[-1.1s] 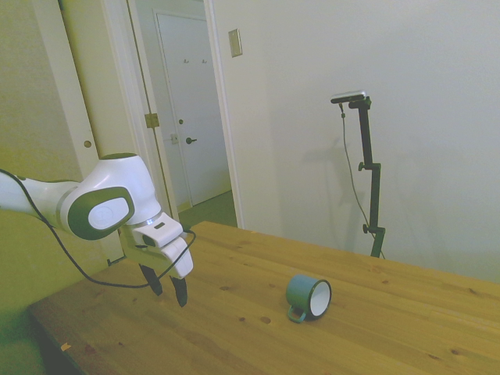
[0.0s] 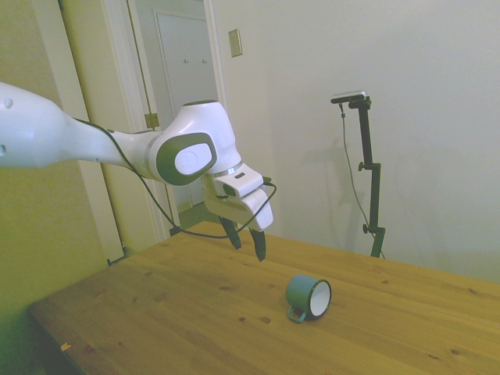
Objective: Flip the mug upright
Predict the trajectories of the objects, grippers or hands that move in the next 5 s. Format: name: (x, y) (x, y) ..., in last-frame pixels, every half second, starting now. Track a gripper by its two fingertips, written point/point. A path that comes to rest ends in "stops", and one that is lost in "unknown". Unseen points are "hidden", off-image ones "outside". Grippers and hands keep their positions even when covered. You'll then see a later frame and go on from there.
gripper: (266, 258)/(244, 247) (333, 272)/(305, 258) (343, 286)/(315, 268) (334, 291)/(306, 272) (328, 297)/(299, 276) (316, 292)/(290, 268) (312, 294)/(289, 269) (308, 296)/(287, 271) (305, 293)/(284, 268) (303, 290)/(288, 272) (300, 285)/(293, 276)

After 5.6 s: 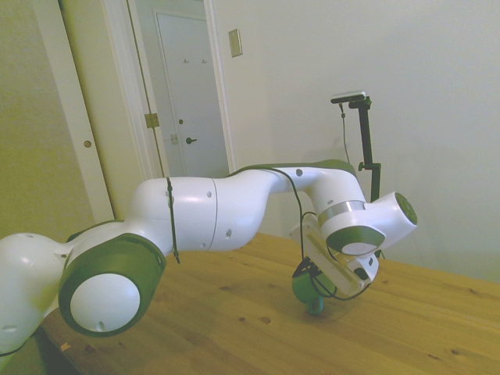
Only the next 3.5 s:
teal enamel mug: (314, 287) (292, 277) (267, 272) (251, 269) (255, 271) (263, 277) (265, 280) (266, 280)
gripper: (297, 278)/(297, 277) (286, 264)/(286, 264) (250, 272)/(250, 272) (236, 265)/(236, 265) (247, 269)/(247, 269) (252, 273)/(252, 273) (255, 273)/(255, 273) (251, 263)/(244, 261)

